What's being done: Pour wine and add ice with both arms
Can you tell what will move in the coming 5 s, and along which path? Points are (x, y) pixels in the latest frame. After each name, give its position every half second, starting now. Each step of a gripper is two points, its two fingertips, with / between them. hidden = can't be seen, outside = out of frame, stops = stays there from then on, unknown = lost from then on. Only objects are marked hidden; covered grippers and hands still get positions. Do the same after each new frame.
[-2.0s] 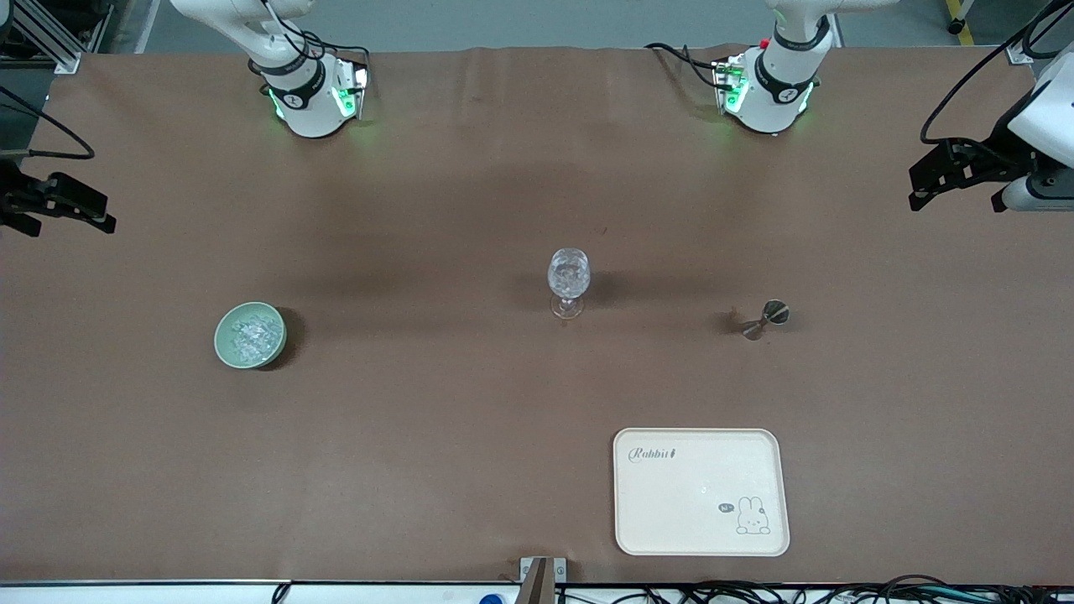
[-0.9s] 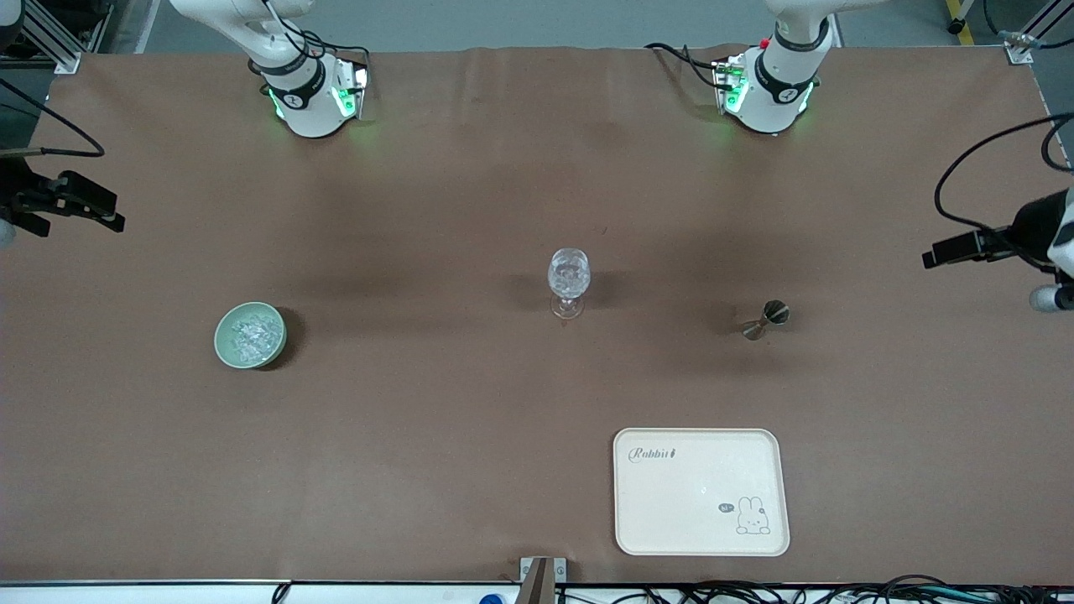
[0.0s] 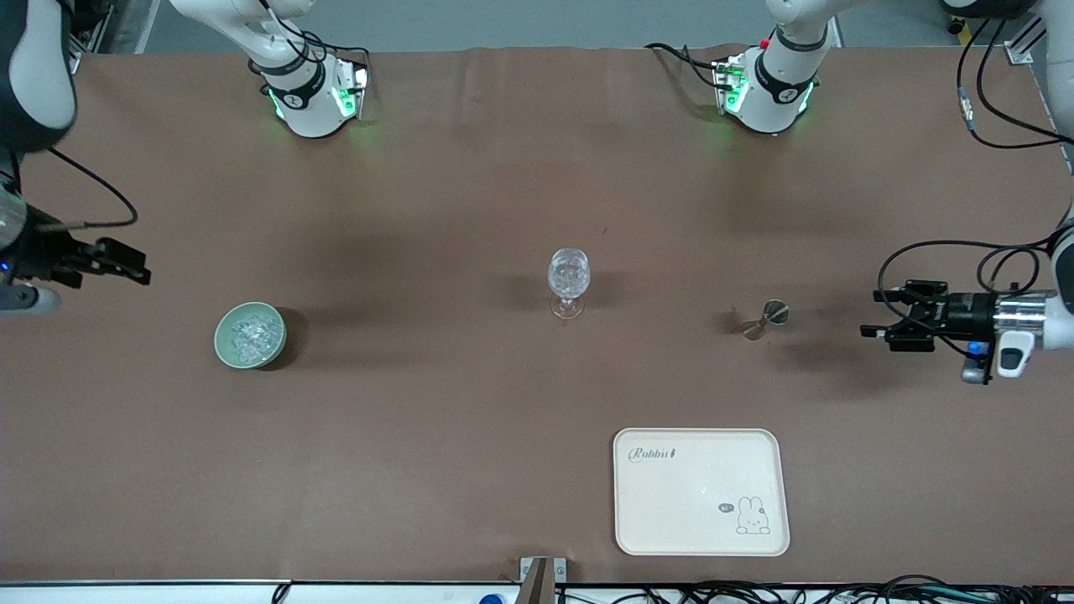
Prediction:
steel jigger: (765, 320) (765, 320) (765, 320) (765, 320) (765, 320) (765, 320) (765, 320) (764, 322) (756, 331) (735, 316) (706, 297)
robot's left gripper: (863, 329)/(875, 297) (819, 338)/(828, 303) (794, 343)/(798, 307) (771, 339)/(774, 304) (765, 337)/(767, 307) (762, 334)/(764, 309) (760, 332)/(761, 312) (758, 333)/(758, 323) (751, 341)/(751, 331) (728, 320)/(729, 308) (710, 318)/(711, 305)
robot's right gripper: (85, 279)/(148, 276) (138, 315)/(191, 314) (184, 318)/(225, 317) (218, 331)/(253, 330) (232, 327)/(260, 325) (241, 326)/(261, 325) (245, 326)/(259, 325) (246, 328)/(261, 327) (243, 333)/(258, 333) (241, 341)/(257, 341) (242, 343)/(254, 343)

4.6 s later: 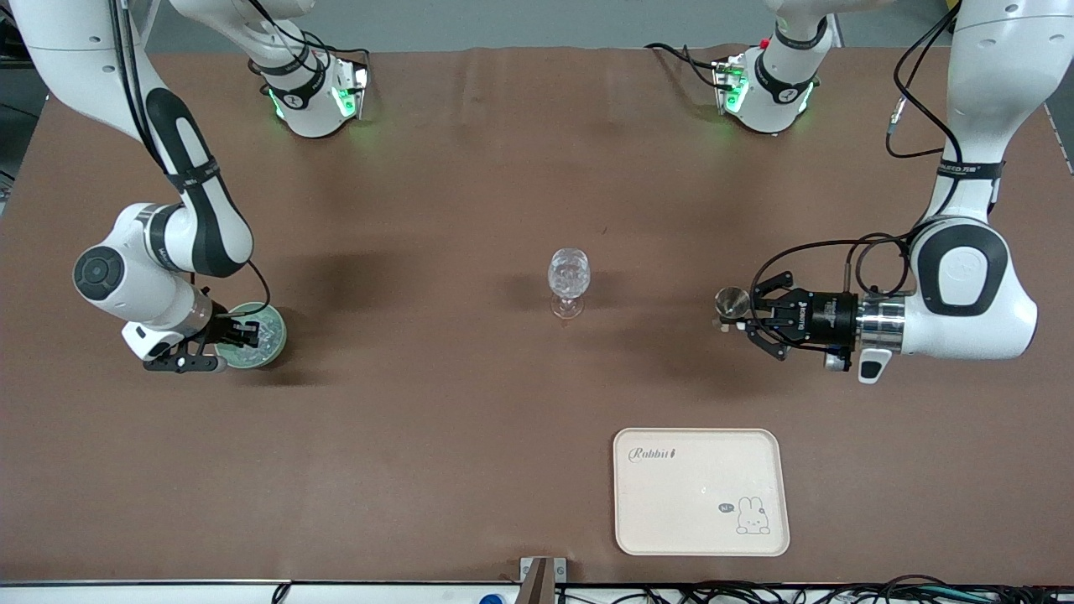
steel jigger: (728, 310) (697, 293) (667, 275) (640, 264) (615, 255) (592, 251) (588, 255) (586, 256) (584, 258) (587, 260) (610, 280)
clear ice cube: (257, 342) (240, 341) (223, 339) (176, 300) (123, 253) (77, 214) (76, 214) (80, 217) (85, 219) (87, 220) (94, 222)
robot's left gripper: (721, 318)/(722, 306) (708, 315)/(709, 303) (679, 291)/(681, 279) (647, 266)/(650, 254) (628, 257)/(630, 245) (621, 263)/(622, 251) (610, 267)/(611, 256) (608, 270)/(609, 259) (616, 267)/(617, 257) (614, 266)/(616, 255) (634, 289)/(635, 277)
robot's right gripper: (243, 341)/(255, 341) (238, 347)/(249, 347) (213, 343)/(225, 343) (155, 293)/(168, 293) (92, 237)/(108, 237) (58, 212)/(75, 211) (64, 217)/(81, 217) (68, 219)/(86, 218) stops

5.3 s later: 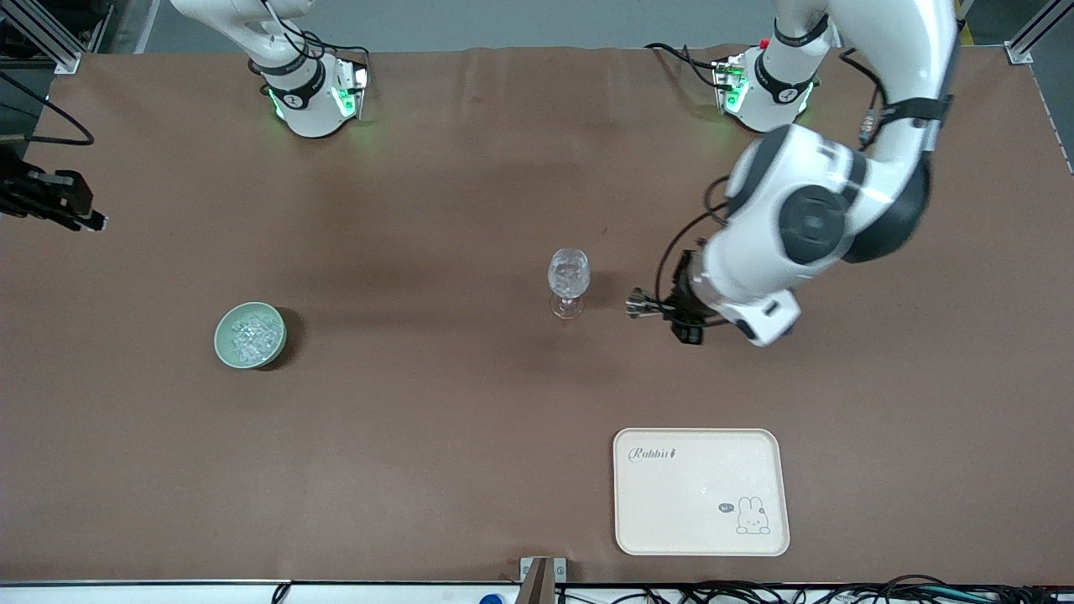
steel jigger: (641, 304) (737, 333) (770, 331) (789, 332) (791, 335) (789, 336) (787, 337) (789, 362) (790, 417) (767, 461) (757, 470)
clear ice cube: (104, 225) (218, 243) (402, 242) (547, 241) (574, 246) (581, 258) (573, 273) stops
robot's left gripper: (672, 318)/(673, 305) (752, 348)/(752, 335) (772, 340)/(773, 329) (784, 342)/(784, 332) (791, 344)/(791, 334) (782, 344)/(781, 334) (780, 344)/(780, 334) (785, 360)/(783, 350) (784, 424)/(780, 413) (759, 476)/(753, 465) (757, 482)/(749, 466)
robot's right gripper: (90, 224)/(107, 224) (195, 242)/(211, 243) (389, 245)/(404, 247) (521, 253)/(536, 255) (554, 252)/(568, 253) (566, 258)/(579, 258) (570, 265)/(583, 265) (569, 266)/(582, 267) (545, 260)/(591, 263) (471, 265)/(527, 267) (249, 309)/(314, 313)

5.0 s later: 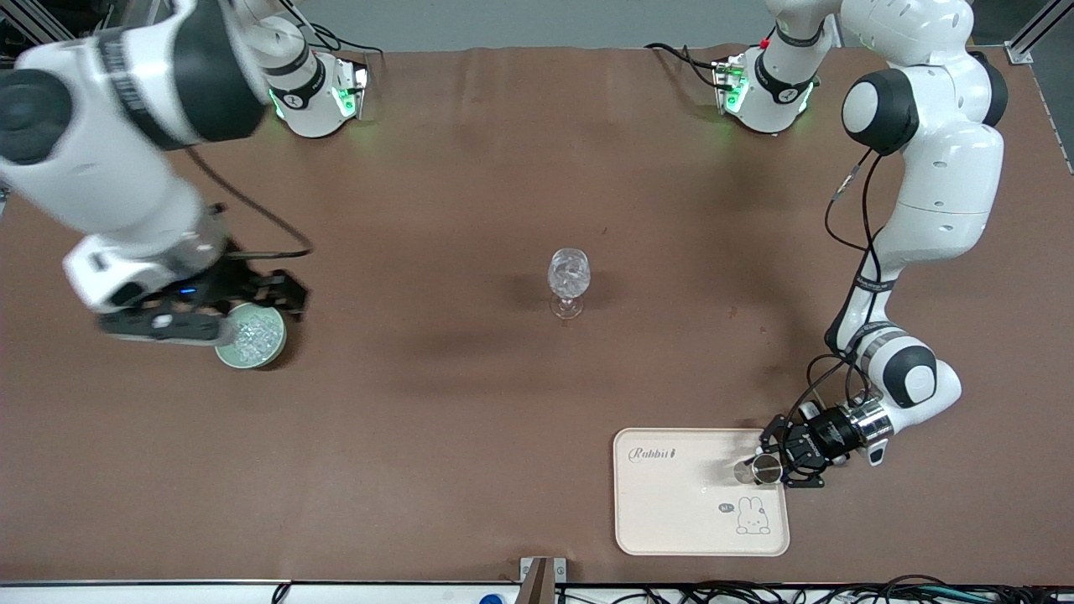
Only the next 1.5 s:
robot's left gripper: (757, 483)/(747, 465) (792, 485)/(771, 437) (880, 425)/(882, 376) (929, 344)/(963, 309)
robot's right gripper: (231, 311)/(295, 316) (89, 316)/(152, 324) (68, 279)/(134, 283) (62, 255)/(133, 250)

